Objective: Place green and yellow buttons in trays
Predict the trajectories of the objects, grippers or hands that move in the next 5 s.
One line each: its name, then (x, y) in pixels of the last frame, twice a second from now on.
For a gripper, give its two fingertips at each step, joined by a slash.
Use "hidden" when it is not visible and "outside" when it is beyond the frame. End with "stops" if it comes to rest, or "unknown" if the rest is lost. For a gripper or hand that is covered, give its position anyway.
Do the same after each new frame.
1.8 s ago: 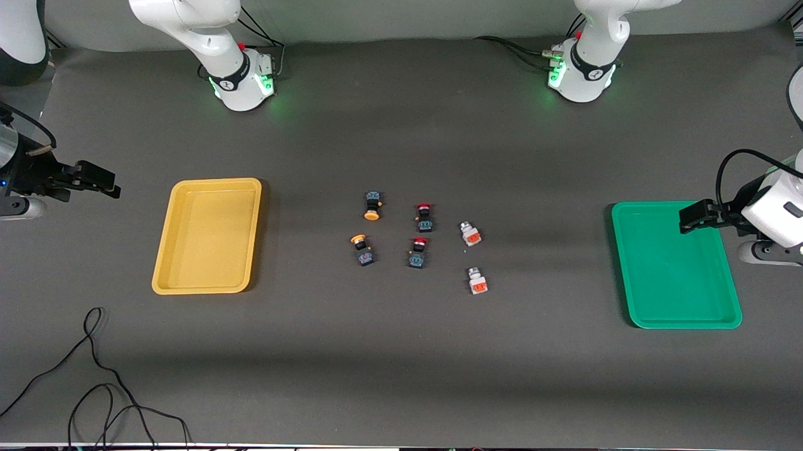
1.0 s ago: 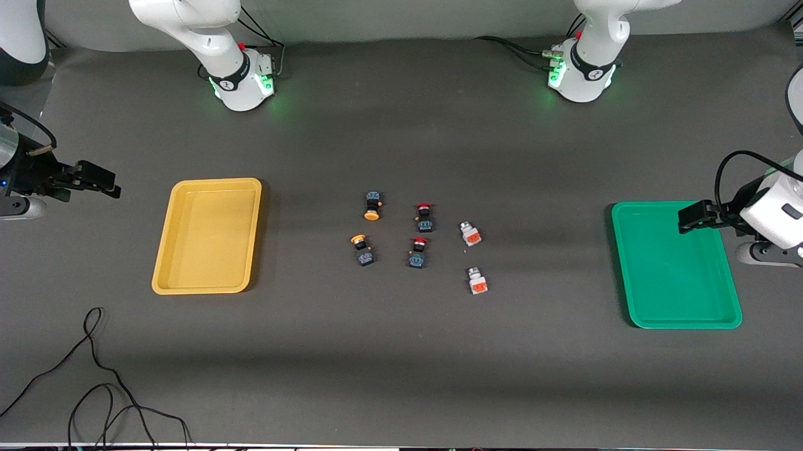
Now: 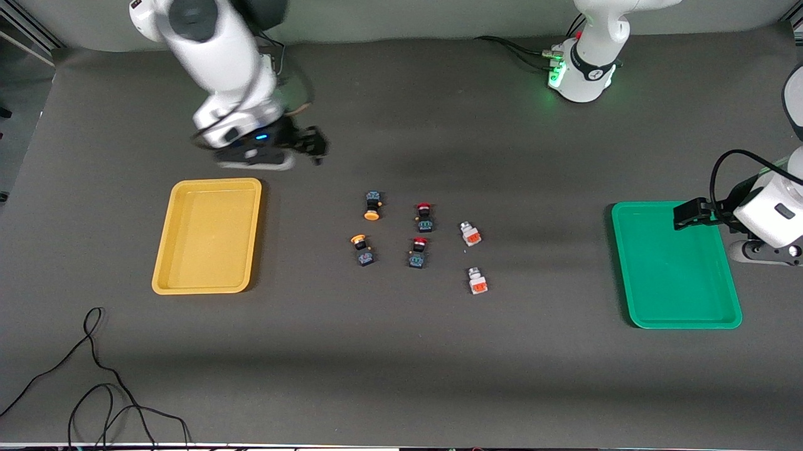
black button with yellow cap: (373, 205) (373, 205) (373, 205) (373, 205) hidden hidden hidden hidden hidden (133, 231) (152, 234)
white and orange button: (477, 281) (477, 281) (477, 281) (477, 281) hidden hidden hidden (657, 259) (671, 266) (687, 273) (692, 275)
robot's left gripper: (678, 225)/(729, 228) (607, 228)/(652, 227) (521, 262)/(558, 256) (483, 281)/(513, 272) (461, 286)/(488, 277) (466, 287)/(480, 283) (503, 282)/(519, 277) (634, 260)/(655, 258) (712, 268)/(731, 268) (679, 274)/(695, 275) (689, 275)/(705, 276)
robot's right gripper: (275, 160)/(316, 162) (330, 151)/(369, 154) (349, 187)/(383, 189) (352, 200)/(383, 202) (356, 208)/(386, 210) (366, 213)/(378, 214) (364, 213)/(375, 214) (349, 184)/(363, 185) (231, 220)/(247, 219) (123, 235)/(137, 232) (171, 240)/(182, 237)

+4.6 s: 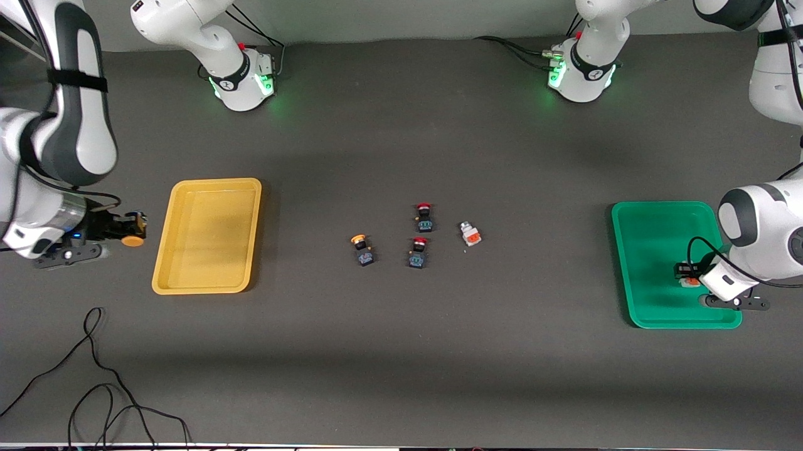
black button with yellow cap: (133, 231) (155, 235) (178, 239) (186, 241) hidden (186, 241) stops
black button with yellow cap: (363, 249) (363, 249) (363, 249) (363, 249) (363, 249) (363, 249) hidden hidden hidden hidden (302, 219)
white and orange button: (470, 233) (470, 233) (470, 233) (470, 233) (470, 233) hidden hidden hidden hidden hidden (704, 246)
robot's left gripper: (678, 275)/(694, 276) (689, 275)/(705, 276) (686, 276)/(723, 279) (651, 254)/(691, 253) (524, 251)/(558, 238) (460, 253)/(487, 240) (455, 246)/(482, 233) (462, 242)/(474, 236) (486, 236)/(500, 230) (573, 227)/(592, 223) (677, 237)/(697, 237)
robot's right gripper: (128, 237)/(142, 234) (177, 242)/(187, 239) (176, 253)/(196, 246) (134, 261)/(169, 251) (184, 261)/(224, 252) (283, 253)/(322, 244) (335, 247)/(372, 238) (343, 263)/(376, 256) (347, 264)/(377, 258) (357, 262)/(371, 259) (336, 243)/(352, 239)

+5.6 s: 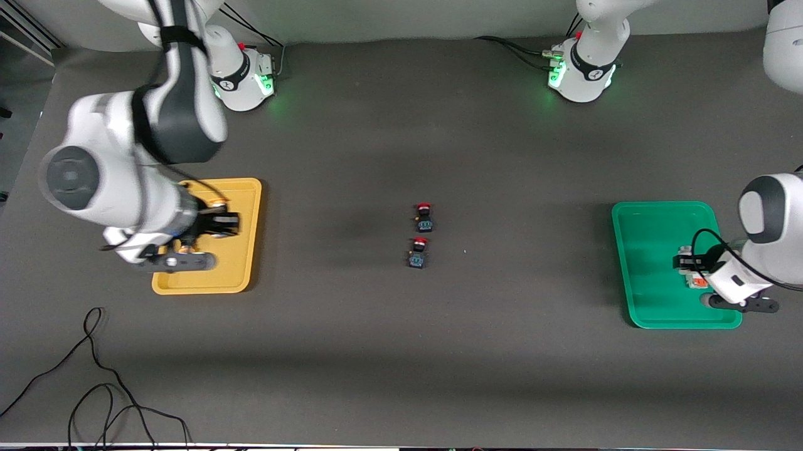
black button with yellow cap: (221, 219) (195, 228) (218, 233) (223, 236) (226, 238) stops
white and orange button: (686, 261) (662, 264) (654, 266) stops
robot's left gripper: (676, 265)/(693, 266) (653, 268)/(668, 269) (645, 269)/(660, 270) (658, 268)/(688, 271) (709, 237)/(747, 239) (729, 206)/(780, 209) (724, 201)/(776, 204) (721, 201)/(772, 204) (707, 199)/(761, 201) (684, 197)/(736, 201) (679, 203)/(734, 206)
robot's right gripper: (216, 231)/(234, 230) (187, 238)/(203, 237) (216, 241)/(229, 240) (212, 247)/(236, 244) (193, 244)/(227, 239) (157, 230)/(197, 223) (121, 216)/(166, 207) (91, 197)/(136, 188) (80, 185)/(125, 177) (70, 185)/(117, 179) (68, 185)/(116, 181)

